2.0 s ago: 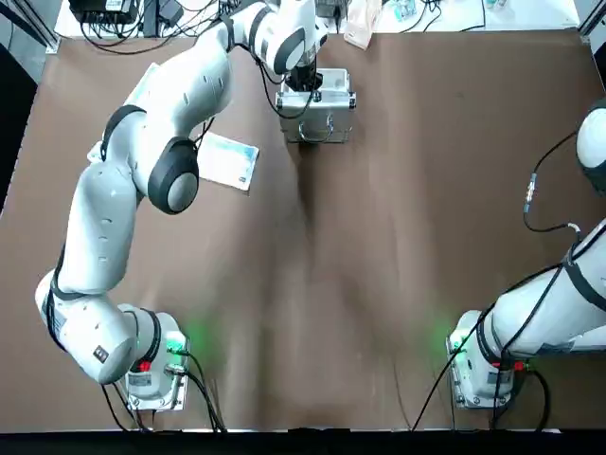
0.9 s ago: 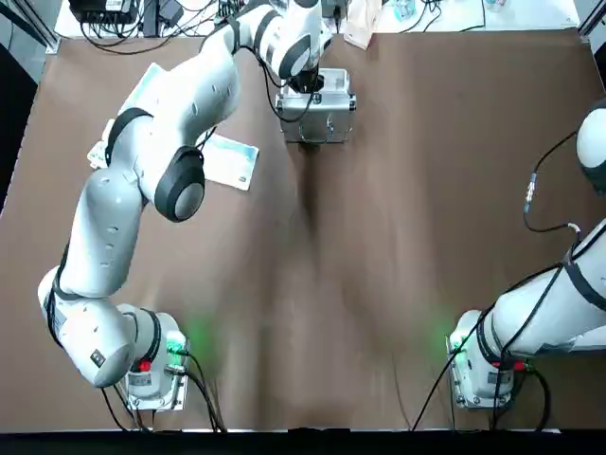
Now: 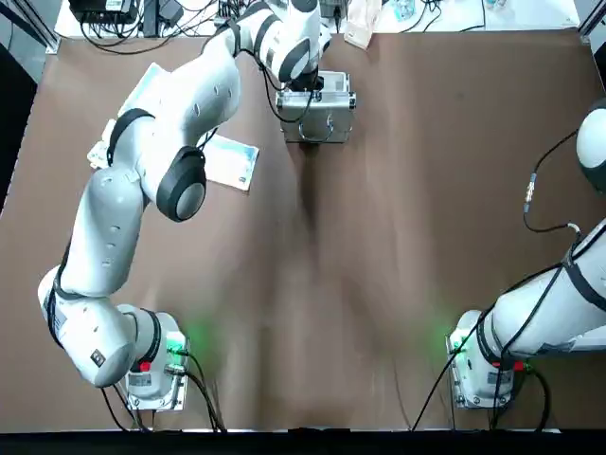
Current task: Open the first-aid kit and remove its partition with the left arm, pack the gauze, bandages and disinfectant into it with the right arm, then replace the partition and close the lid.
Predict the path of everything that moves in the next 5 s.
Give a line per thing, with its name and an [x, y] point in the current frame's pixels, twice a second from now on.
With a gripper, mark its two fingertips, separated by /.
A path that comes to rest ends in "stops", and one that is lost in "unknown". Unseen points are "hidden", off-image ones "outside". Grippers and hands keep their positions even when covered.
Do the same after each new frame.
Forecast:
left gripper: [307, 100]/[312, 100] [307, 100]/[312, 100] [306, 100]/[312, 100] [305, 100]/[311, 100] [305, 100]/[310, 100] [304, 100]/[310, 100] [304, 100]/[310, 100] [303, 98]/[308, 98] [299, 94]/[304, 94] [292, 86]/[297, 86] [286, 79]/[290, 79]

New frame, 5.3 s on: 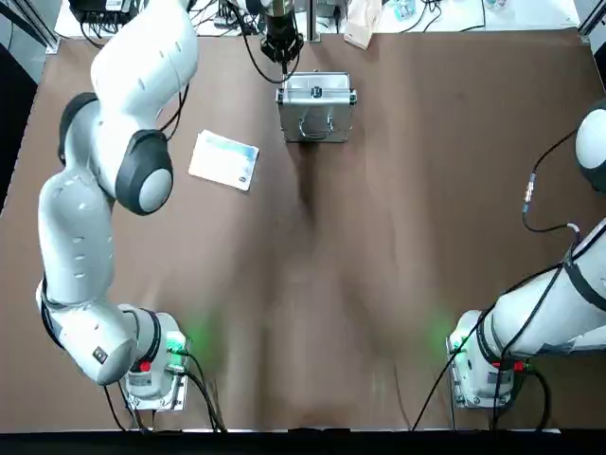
silver first-aid kit lid: [316, 112] [316, 112] [316, 111] [316, 108] [316, 100] [316, 93] stops
left gripper: [283, 75]/[287, 75] [281, 91]/[285, 91] [294, 117]/[299, 117] [299, 105]/[304, 105] [292, 88]/[300, 87] [285, 72]/[296, 70] [258, 52]/[278, 50] [233, 39]/[262, 38] outside outside outside

